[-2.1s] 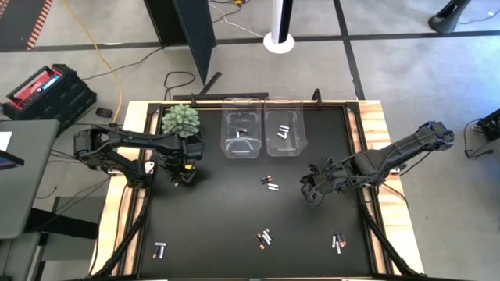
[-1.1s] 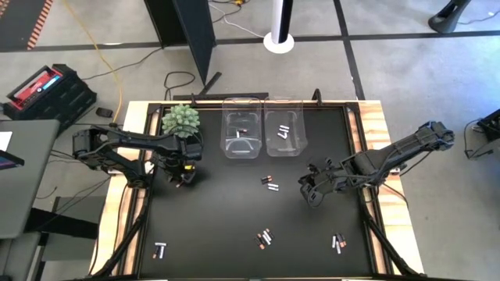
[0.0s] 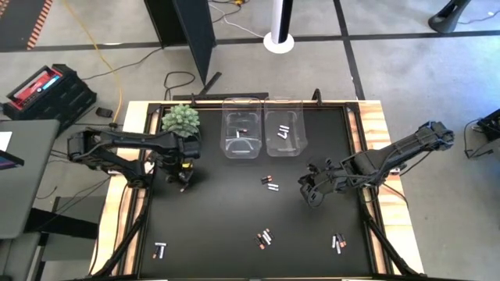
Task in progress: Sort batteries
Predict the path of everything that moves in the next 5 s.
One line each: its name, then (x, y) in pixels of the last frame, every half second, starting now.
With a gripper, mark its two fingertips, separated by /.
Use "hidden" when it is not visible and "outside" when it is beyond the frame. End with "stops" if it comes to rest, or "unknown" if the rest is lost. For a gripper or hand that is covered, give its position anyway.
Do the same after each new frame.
black and copper battery: (169, 178) hidden hidden hidden hidden hidden (248, 155) stops
left gripper: (167, 176)/(173, 179) (185, 159)/(190, 162) (216, 140)/(220, 141) (230, 140)/(235, 140) (240, 146)/(245, 145) (243, 149)/(251, 146) (240, 141)/(250, 137) (215, 145)/(224, 144) (183, 160)/(191, 163) (180, 167)/(187, 171) (176, 174)/(184, 179)

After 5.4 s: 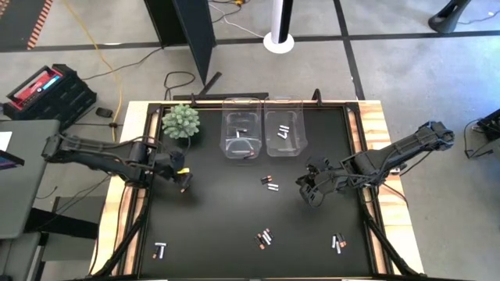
left gripper: (173, 180)/(181, 185) (179, 186)/(187, 190) (182, 187)/(190, 191) (182, 187)/(189, 191) (182, 187)/(188, 191) (183, 187)/(187, 190) (185, 187)/(190, 190) (196, 186)/(201, 189) (210, 153)/(215, 155) (224, 121)/(229, 122) (237, 137)/(241, 137)

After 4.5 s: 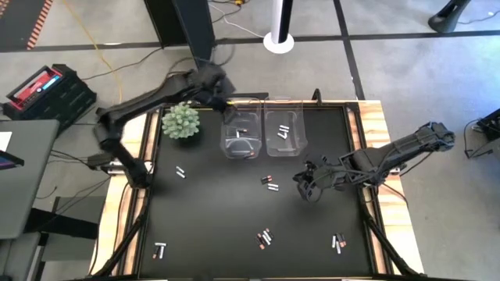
left gripper: (224, 121)/(229, 122) (237, 137)/(241, 137) (239, 142)/(244, 141) (237, 142)/(247, 140) (234, 128)/(244, 126) (210, 124)/(218, 126) (188, 158)/(197, 162) (185, 163)/(193, 164) (181, 167)/(190, 166) (179, 171)/(187, 168) (180, 172)/(186, 167)
right gripper: (306, 162)/(324, 158) (307, 155)/(324, 155) (307, 154)/(324, 154) (306, 151)/(324, 152) (306, 152)/(324, 153) (306, 159)/(324, 156) stops

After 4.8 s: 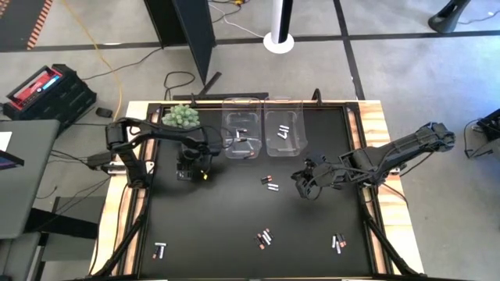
black and copper battery: (242, 130) (242, 130) (242, 130) (242, 130) (241, 131) (241, 130) (241, 128) (241, 125) (242, 121) (243, 117) (243, 115)
left gripper: (180, 172)/(187, 167) (180, 173)/(186, 167) (180, 173)/(186, 167) (182, 173)/(187, 168) (180, 172)/(185, 167) (179, 172)/(184, 166) (179, 172)/(183, 167) (182, 169)/(186, 165) (185, 165)/(189, 161) stops

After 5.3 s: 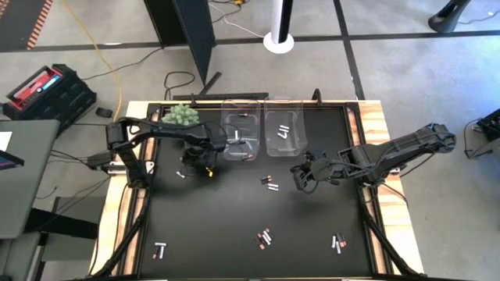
left gripper: (182, 162)/(186, 158) (182, 162)/(186, 159) (206, 155)/(211, 152) (253, 138)/(258, 136) (275, 134)/(279, 132) (274, 135)/(279, 133) (273, 136)/(280, 132) (268, 127)/(277, 123) (247, 130)/(256, 127) (216, 145)/(225, 141) (186, 159)/(195, 155)

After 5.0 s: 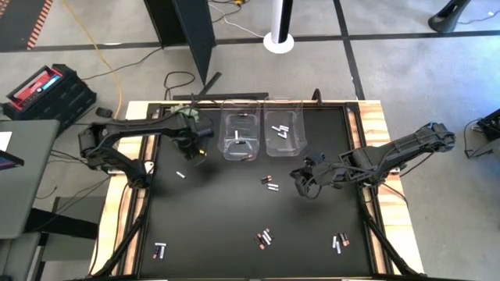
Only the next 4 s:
left gripper: (186, 159)/(195, 155) (180, 168)/(188, 163) (179, 176)/(186, 171) (178, 177)/(185, 171) (178, 177)/(184, 171) (178, 177)/(183, 172) (179, 177)/(183, 172) (181, 179)/(185, 174) (190, 185)/(194, 180)

